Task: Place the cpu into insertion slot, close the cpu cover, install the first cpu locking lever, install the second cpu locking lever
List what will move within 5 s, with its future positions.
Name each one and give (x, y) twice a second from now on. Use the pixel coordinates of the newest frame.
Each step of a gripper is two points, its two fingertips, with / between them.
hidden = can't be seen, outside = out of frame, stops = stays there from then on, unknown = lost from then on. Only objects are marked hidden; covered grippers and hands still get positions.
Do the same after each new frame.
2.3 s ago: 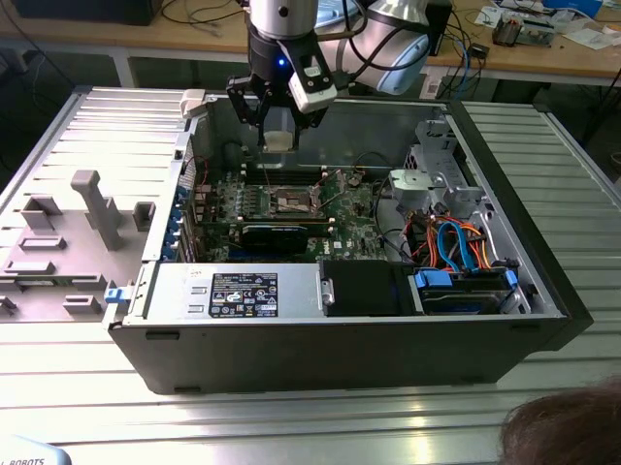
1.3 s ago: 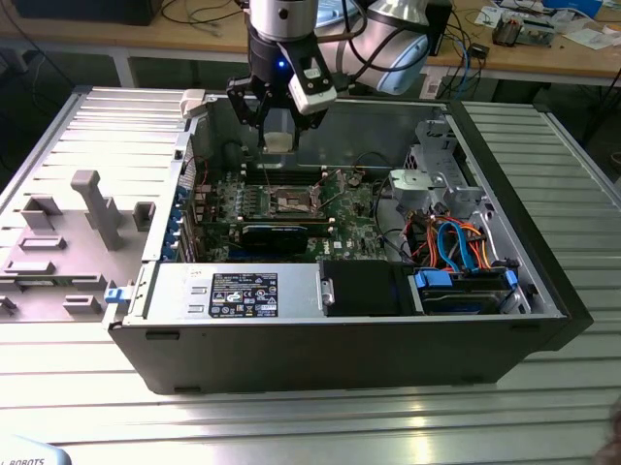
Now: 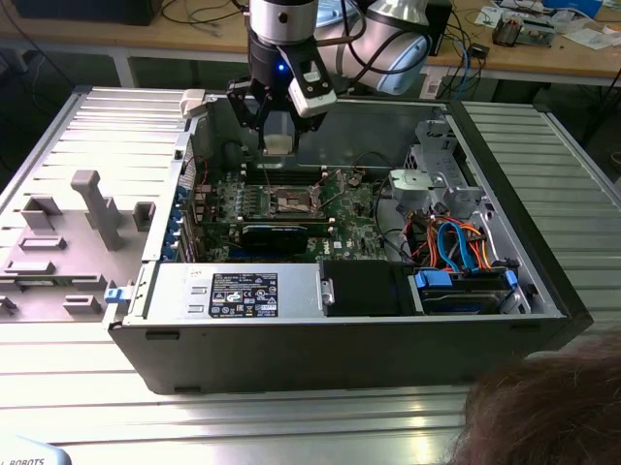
silver CPU chip: (278, 145) (278, 146) (279, 147) (282, 150) (284, 152) (287, 155) (288, 156) stops
gripper: (293, 150)/(264, 148) (293, 152)/(264, 150) (293, 152)/(264, 151) (293, 154)/(264, 152) (294, 157)/(265, 155) (300, 160)/(271, 159) (302, 162)/(274, 160) stops

